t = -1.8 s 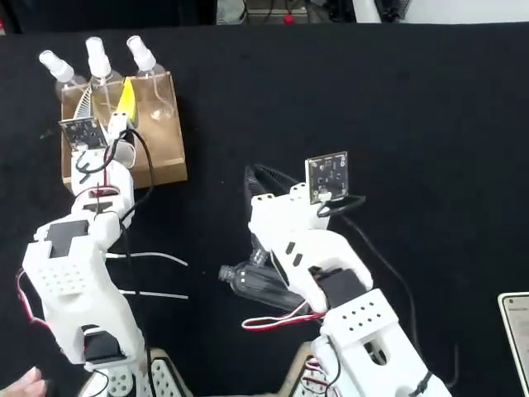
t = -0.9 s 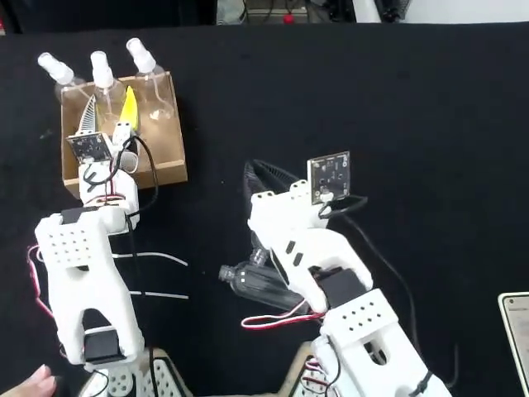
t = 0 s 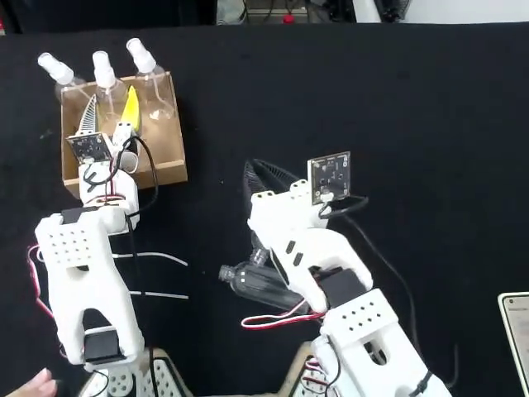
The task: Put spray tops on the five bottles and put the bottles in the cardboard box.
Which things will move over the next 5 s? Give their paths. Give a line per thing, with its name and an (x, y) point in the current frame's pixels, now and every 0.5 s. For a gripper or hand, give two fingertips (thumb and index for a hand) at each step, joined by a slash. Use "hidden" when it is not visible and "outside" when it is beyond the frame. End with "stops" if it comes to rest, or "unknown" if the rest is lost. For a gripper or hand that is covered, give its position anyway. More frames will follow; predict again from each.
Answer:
human hand: (55, 382)/(46, 369) (55, 384)/(48, 371) (47, 389)/(38, 375) (44, 393)/(36, 380) (42, 393)/(33, 381) (41, 393)/(32, 382) (43, 394)/(34, 382) (44, 394)/(35, 383) (45, 395)/(36, 383) (45, 395)/(38, 384) (46, 395)/(40, 386)

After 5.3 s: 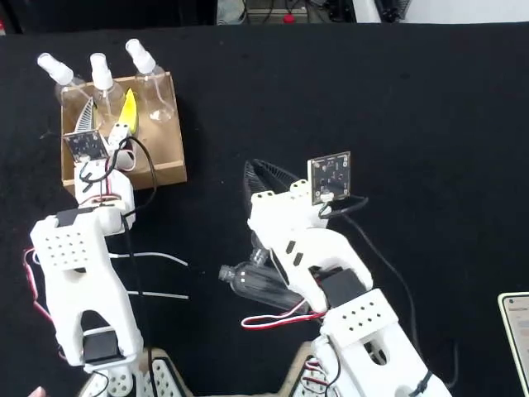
cardboard box: (123, 135) (123, 139) (123, 144) stops
clear bottle with spray top: (107, 92) (106, 104) (104, 117) (103, 125) (104, 120) (105, 114) stops
clear bottle with spray top: (71, 93) (70, 98) (69, 102) (69, 105) (71, 105) stops
clear bottle with spray top: (151, 82) (152, 86) (152, 90) stops
left gripper: (92, 98)/(130, 89) (90, 103)/(133, 94) (88, 109)/(136, 98) (86, 113)/(138, 102) (83, 114)/(135, 103) (81, 115)/(133, 104) (78, 117)/(131, 107) (74, 142)/(131, 134) (46, 181)/(100, 173) (103, 204)/(155, 203) (154, 212)/(203, 220)
right gripper: (247, 162)/(255, 160) (247, 162)/(255, 160) (247, 162)/(255, 160) (247, 162)/(255, 160) (247, 162)/(255, 160) (247, 162)/(255, 160) (247, 162)/(255, 160) (247, 164)/(254, 161) (247, 164)/(254, 161) (277, 155)/(286, 153) (299, 145)/(308, 143)

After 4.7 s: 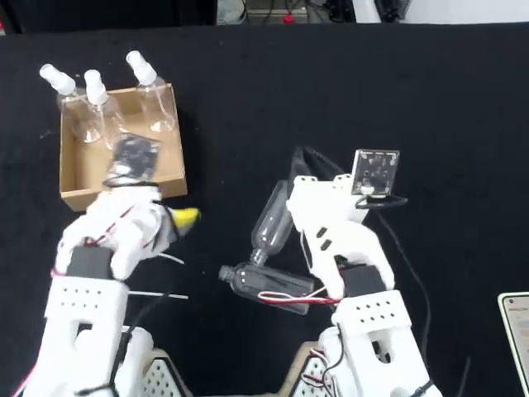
clear uncapped bottle: (268, 287) (268, 287) (268, 287) (259, 290) (248, 294) (236, 298) (236, 297) (236, 296) (209, 269) (201, 255) (203, 253)
white spray top with tube: (122, 257) (122, 257) (122, 257) (122, 257) (122, 257) (122, 257) (122, 257) (122, 257) (114, 251) hidden (112, 252)
left gripper: (149, 209)/(199, 213) (157, 214)/(206, 224) (156, 213)/(206, 220) (148, 221)/(199, 228) (138, 232)/(190, 239) (129, 243)/(181, 250) (123, 242)/(175, 247) (117, 242)/(169, 245) (116, 241)/(168, 244) (134, 249)/(186, 247) (158, 247)/(209, 235)
right gripper: (298, 149)/(307, 147) (300, 142)/(309, 141) (312, 174)/(322, 170) (291, 206)/(302, 196) (262, 238)/(275, 221) (233, 270)/(248, 246) (242, 294)/(252, 269) (250, 319)/(257, 292) (234, 293)/(245, 270) (242, 260)/(257, 239) (263, 238)/(280, 223)

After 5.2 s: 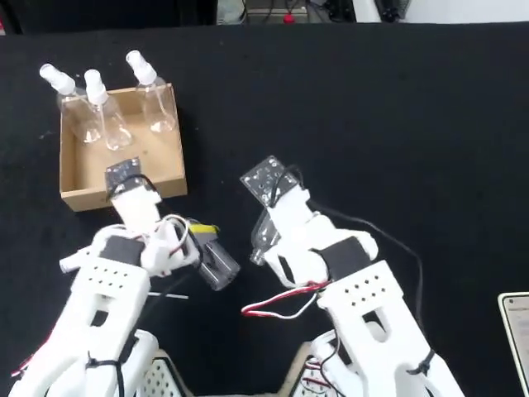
clear uncapped bottle: (205, 253) (207, 251) (202, 254) (194, 260) (187, 264) (194, 261) (195, 264) (190, 272) (185, 282) (179, 290) (170, 291)
white spray top with tube: (126, 293) (126, 293) (126, 293) (125, 294) (125, 297) (125, 297) (125, 297) (124, 298) (123, 300) (122, 303) (118, 311)
left gripper: (168, 246)/(218, 229) (174, 246)/(222, 227) (176, 245)/(214, 228) (174, 251)/(210, 242) (169, 262)/(212, 261) (156, 245)/(207, 239) (151, 242)/(205, 234) (150, 249)/(205, 241) (150, 258)/(203, 252) (150, 260)/(202, 256) (153, 235)/(199, 238)

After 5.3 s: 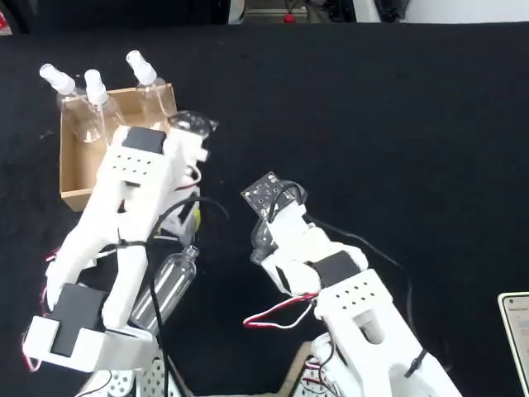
clear uncapped bottle: (165, 291) (164, 292) (164, 292) (161, 283) (157, 269) hidden hidden hidden hidden hidden hidden
white spray top with tube: (112, 252) (112, 252) (112, 252) (112, 252) (112, 252) (112, 252) (112, 252) (112, 252) (112, 252) (107, 255) (113, 233)
left gripper: (155, 220)/(198, 227) (154, 270)/(199, 287) (157, 268)/(203, 283) (160, 257)/(195, 267) (154, 237)/(188, 245) outside outside outside outside outside outside
right gripper: (273, 241)/(290, 227) (273, 241)/(290, 227) (273, 241)/(290, 227) (273, 241)/(290, 227) (263, 244)/(280, 229) (215, 260)/(230, 237) (167, 276)/(179, 246) (130, 275)/(138, 246) (93, 275)/(97, 246) (77, 273)/(80, 250) (79, 244)/(84, 227)

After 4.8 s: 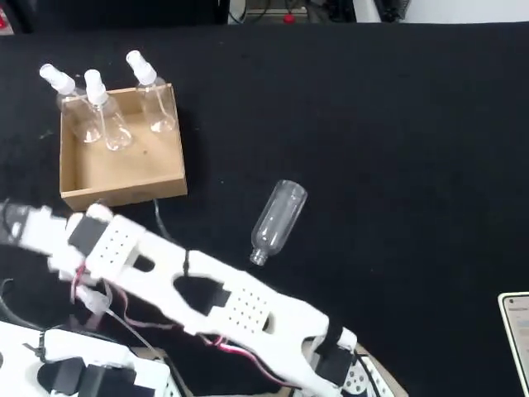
clear uncapped bottle: hidden hidden hidden (100, 258) (176, 251) (180, 253) (183, 254) stops
white spray top with tube: (103, 256) (128, 198) (170, 149) (285, 178) (376, 226) (376, 242) (376, 257) (376, 269) stops
left gripper: outside outside (12, 276)/(29, 262) (93, 240)/(130, 236) (172, 227)/(211, 236) (175, 229)/(214, 236) (178, 231)/(217, 236) stops
right gripper: (70, 271)/(73, 253) (93, 204)/(101, 188) (136, 144)/(150, 131) (256, 165)/(272, 154) (349, 211)/(364, 201) (348, 227)/(362, 215) (346, 242)/(360, 229) (345, 254)/(358, 241) (345, 256)/(360, 243) (344, 260)/(358, 246) (338, 263)/(351, 250)

